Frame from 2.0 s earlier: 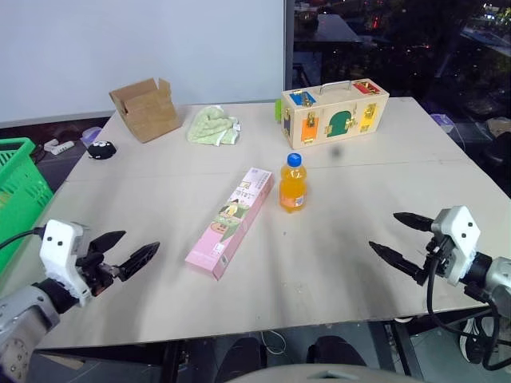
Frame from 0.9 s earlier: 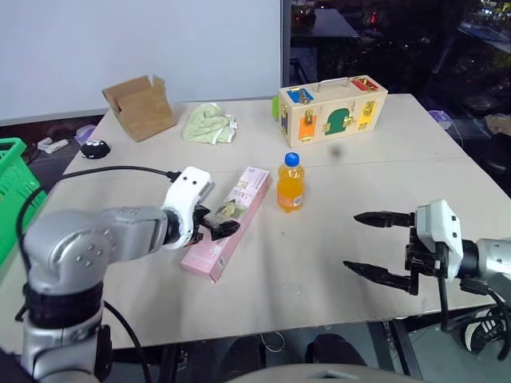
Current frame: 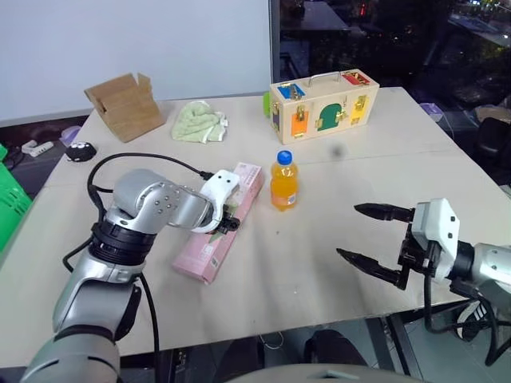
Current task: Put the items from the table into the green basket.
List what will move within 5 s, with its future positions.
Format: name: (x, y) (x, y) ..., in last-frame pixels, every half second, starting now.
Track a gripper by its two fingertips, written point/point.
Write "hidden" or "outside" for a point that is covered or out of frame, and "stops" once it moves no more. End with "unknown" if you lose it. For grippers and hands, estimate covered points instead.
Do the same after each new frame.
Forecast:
long pink box: (219, 221) (154, 188) hidden hidden hidden hidden hidden hidden hidden hidden hidden
orange drink bottle with blue cap: (283, 182) (283, 182) (300, 184) (316, 186) (354, 192) (393, 203) (387, 203) (310, 185) (283, 182) (289, 181) (294, 181)
left gripper: (210, 211)/(240, 223) (145, 188)/(176, 193) outside outside outside outside outside outside outside outside outside
right gripper: (354, 207)/(336, 249) (320, 180)/(303, 227) (277, 163)/(268, 219) (232, 162)/(232, 222) (220, 178)/(224, 234) (218, 168)/(219, 224) (248, 140)/(231, 184) (260, 131)/(238, 177) (246, 127)/(224, 176) (244, 130)/(223, 178) (240, 131)/(220, 180)

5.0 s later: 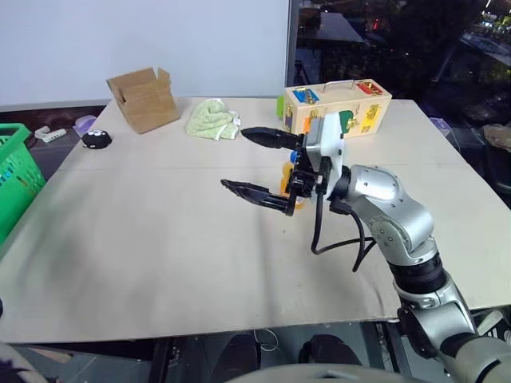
orange drink bottle with blue cap: (294, 181) (297, 182) (301, 182) (299, 183) (287, 182) (275, 181) (269, 181) (263, 182) (261, 182) (246, 178) (89, 156)
left gripper: outside outside outside outside outside (229, 169)/(253, 187) (251, 172)/(274, 190) (254, 172)/(276, 191) (258, 173)/(279, 190) (243, 168)/(263, 181) (83, 150)/(120, 154)
right gripper: (240, 131)/(220, 180) (233, 135)/(217, 188) (226, 138)/(214, 196) (234, 141)/(221, 197) (262, 145)/(244, 193) (291, 149)/(266, 188) (324, 161)/(297, 192) (338, 169)/(310, 199) (345, 177)/(319, 209) (327, 172)/(303, 208) (233, 173)/(227, 222)

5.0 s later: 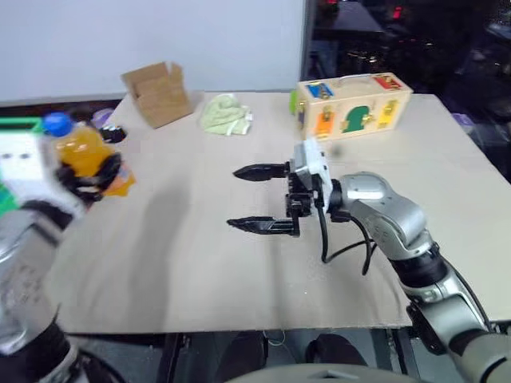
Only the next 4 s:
long pink box: hidden (122, 128) (126, 125) (131, 123) (127, 122) (48, 148) hidden (3, 172) (7, 176)
orange drink bottle with blue cap: (89, 156) (16, 209) (10, 164) (4, 119) (2, 72) (30, 156) hidden hidden hidden
left gripper: (83, 150)/(120, 154) (0, 222)/(38, 227) outside outside (0, 75)/(13, 73) (34, 101)/(38, 120) (29, 60)/(10, 108) (139, 156)/(178, 165) (175, 195)/(211, 204)
right gripper: (233, 173)/(227, 222) (211, 182)/(214, 235) (217, 155)/(206, 200) (222, 129)/(198, 165) (226, 111)/(193, 143) (243, 111)/(209, 140) (248, 120)/(217, 151) (286, 145)/(263, 174) (346, 172)/(319, 192)

